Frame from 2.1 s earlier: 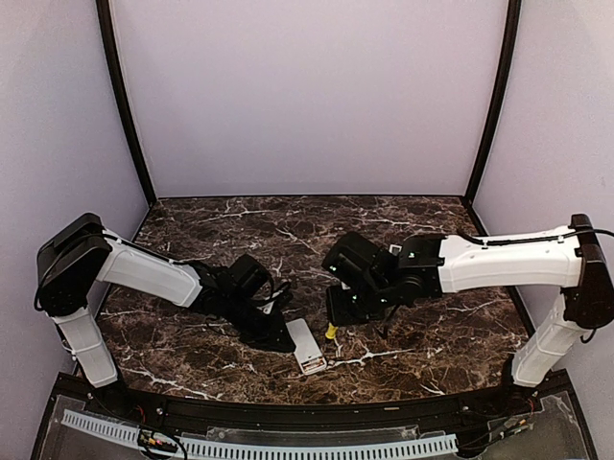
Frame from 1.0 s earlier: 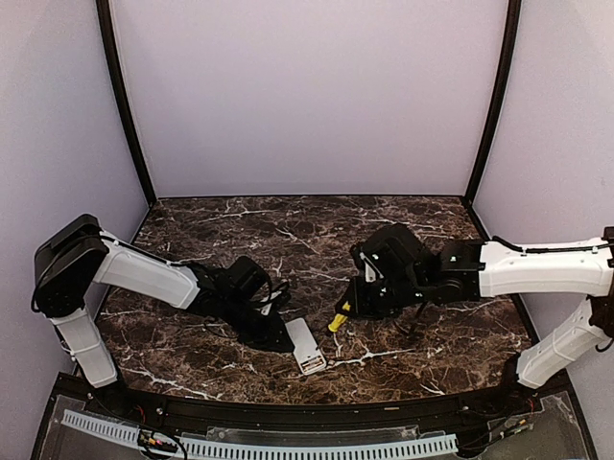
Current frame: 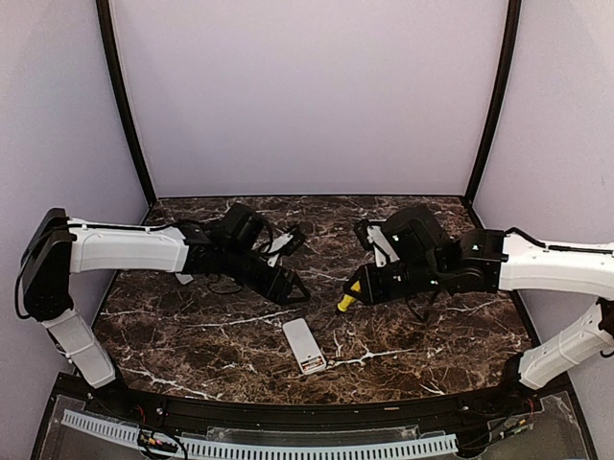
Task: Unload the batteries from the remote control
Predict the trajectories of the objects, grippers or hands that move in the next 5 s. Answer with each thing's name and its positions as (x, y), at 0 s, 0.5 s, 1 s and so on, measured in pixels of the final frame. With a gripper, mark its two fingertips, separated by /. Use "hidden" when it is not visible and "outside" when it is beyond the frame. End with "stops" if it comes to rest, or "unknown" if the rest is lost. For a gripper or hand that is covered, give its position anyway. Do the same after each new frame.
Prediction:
white remote control: (304, 346) (304, 346) (305, 349) (306, 355) (307, 358) stops
yellow-handled screwdriver: (347, 300) (355, 296) (356, 299) (354, 302) (353, 310) (355, 326) (352, 327) (340, 320) (337, 321) (334, 321) (329, 319)
robot's left gripper: (292, 290)/(308, 298) (310, 317)/(323, 325) (306, 326)/(318, 336) (287, 352)/(301, 362) (299, 358)/(312, 362) (292, 325)/(306, 324) (284, 343)/(298, 342) (281, 348)/(296, 347) (287, 338)/(298, 336) (293, 338)/(301, 337) (293, 338)/(300, 337)
robot's right gripper: (346, 289)/(351, 288) (355, 284)/(360, 283) (355, 287)/(360, 286) (356, 289)/(361, 288) (351, 298)/(357, 298) (361, 314)/(367, 315) (354, 313)/(360, 315) (342, 304)/(348, 305) (334, 295)/(340, 295) (333, 306)/(339, 305) (328, 302)/(334, 302)

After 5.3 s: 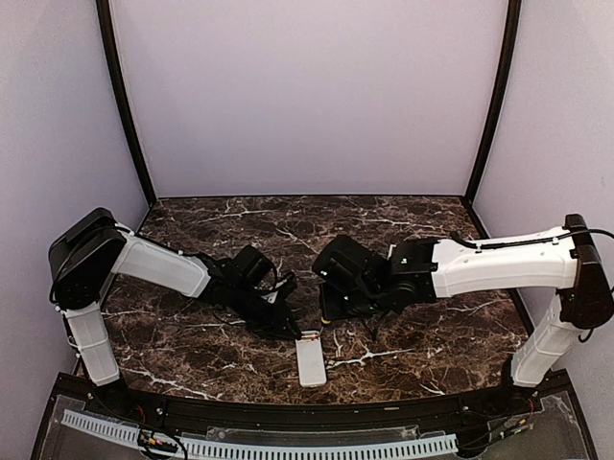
yellow-handled screwdriver: (326, 318) (327, 318) (328, 317) (337, 315) (338, 307) (340, 312) (341, 315) (341, 315) (339, 313) (339, 308) (343, 309)
robot's right gripper: (326, 304)/(332, 303) (323, 305)/(329, 304) (330, 305)/(335, 305) (339, 303)/(344, 305) (341, 297)/(345, 299) (345, 295)/(350, 297) (341, 304)/(346, 305) (339, 304)/(344, 306) (341, 305)/(346, 307) (335, 292)/(339, 294) (343, 301)/(348, 302)

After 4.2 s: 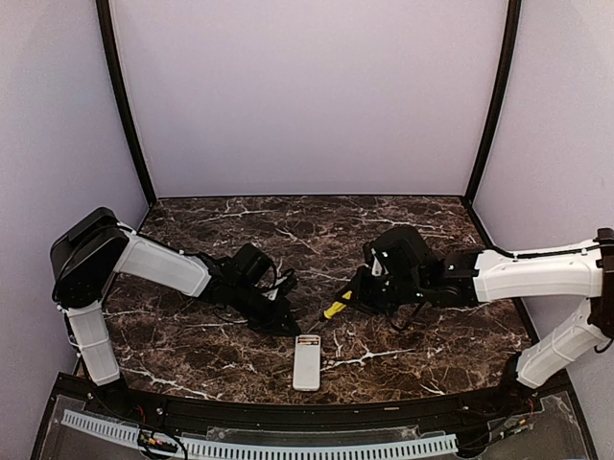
yellow-handled screwdriver: (336, 308) (341, 308) (342, 310) (337, 315) (334, 318) (331, 318) (327, 317) (327, 320) (326, 324) (324, 325) (320, 325)
robot's left gripper: (297, 334)/(299, 334) (297, 334)/(300, 333) (297, 334)/(300, 333) (297, 334)/(299, 334) (297, 334)/(299, 334) (297, 335)/(298, 335) (295, 338)/(296, 338) (284, 318)/(293, 317) (267, 337)/(278, 335) (273, 342)/(281, 341) (280, 351)/(284, 350)
robot's right gripper: (337, 297)/(342, 300) (342, 292)/(347, 294) (340, 305)/(345, 307) (337, 306)/(342, 306) (334, 307)/(340, 308) (336, 310)/(340, 312) (329, 307)/(333, 310) (334, 303)/(338, 306) (327, 314)/(332, 316) (325, 313)/(330, 314) (321, 316)/(326, 317)

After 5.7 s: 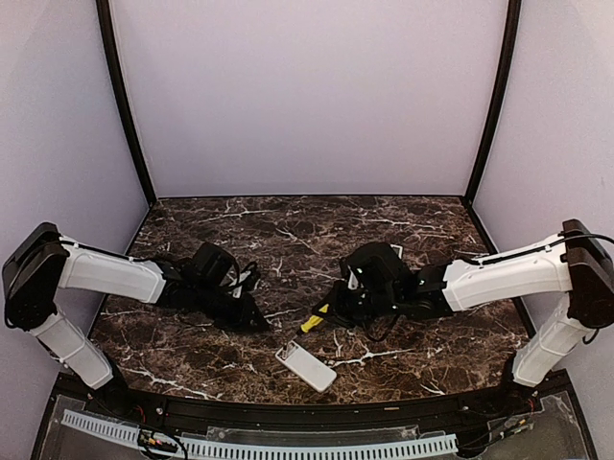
yellow-handled screwdriver: (313, 321) (311, 324) (317, 322) (314, 328) (311, 327) (312, 327) (315, 316) (320, 303) (321, 306) (327, 305) (334, 303)
robot's left gripper: (265, 328)/(268, 328) (256, 328)/(260, 327) (267, 330)/(274, 330) (277, 347)/(281, 347) (281, 349)/(283, 349) (283, 348)/(284, 347) (284, 346)/(285, 346) (264, 341)/(266, 341) (264, 336)/(272, 335) (276, 364)/(289, 357) (290, 366)/(303, 359)
robot's right gripper: (314, 311)/(318, 314) (308, 316)/(312, 318) (319, 314)/(324, 316) (315, 317)/(320, 319) (312, 315)/(317, 317) (314, 314)/(319, 315) (315, 313)/(320, 314) (324, 285)/(329, 287) (323, 294)/(328, 296) (327, 299)/(332, 299) (337, 291)/(342, 291)

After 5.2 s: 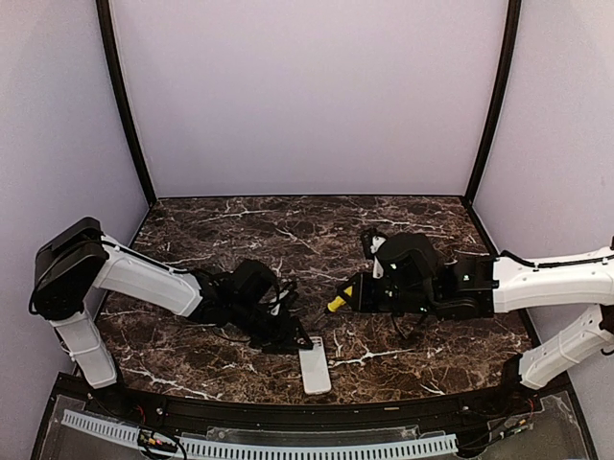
yellow-handled screwdriver: (338, 302) (352, 308) (360, 304) (369, 300) (377, 299) (384, 300) (387, 299) (386, 296) (385, 294) (382, 304) (375, 314)
robot's left gripper: (297, 351)/(312, 347) (299, 347)/(314, 346) (290, 356)/(321, 360) (304, 362)/(335, 369) (304, 356)/(325, 368) (297, 348)/(322, 371) (294, 356)/(328, 375) (303, 368)/(335, 385) (296, 362)/(320, 381) (296, 359)/(309, 378) (294, 352)/(302, 372)
robot's right gripper: (339, 290)/(345, 290) (354, 296)/(359, 296) (359, 293)/(364, 294) (371, 289)/(376, 290) (377, 285)/(382, 287) (391, 289)/(396, 291) (392, 288)/(396, 290) (389, 284)/(394, 285) (388, 283)/(393, 285) (386, 294)/(390, 295) (375, 306)/(380, 306)

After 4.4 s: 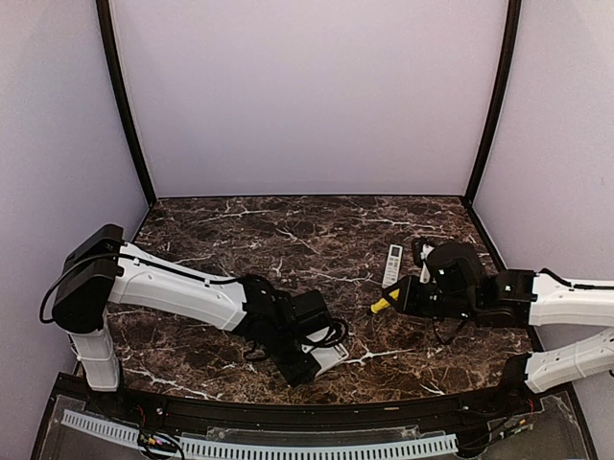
yellow-handled screwdriver: (383, 303) (376, 313) (366, 317) (363, 323) (360, 318) (355, 320) (355, 322) (352, 325) (353, 324) (358, 321) (362, 319)
robot's left gripper: (295, 360)/(310, 380) (296, 352)/(304, 372) (295, 350)/(301, 371) (295, 351)/(302, 372) (296, 352)/(302, 373) (296, 352)/(302, 373) (296, 352)/(303, 373) (297, 352)/(303, 373) (297, 352)/(303, 373) (296, 352)/(302, 373) (293, 343)/(300, 365)
robot's right gripper: (385, 292)/(389, 293) (378, 304)/(383, 304) (363, 307)/(369, 307) (363, 310)/(368, 310) (362, 306)/(367, 307) (355, 308)/(360, 308) (355, 310)/(360, 310) (352, 312)/(358, 311) (359, 314)/(364, 314) stops

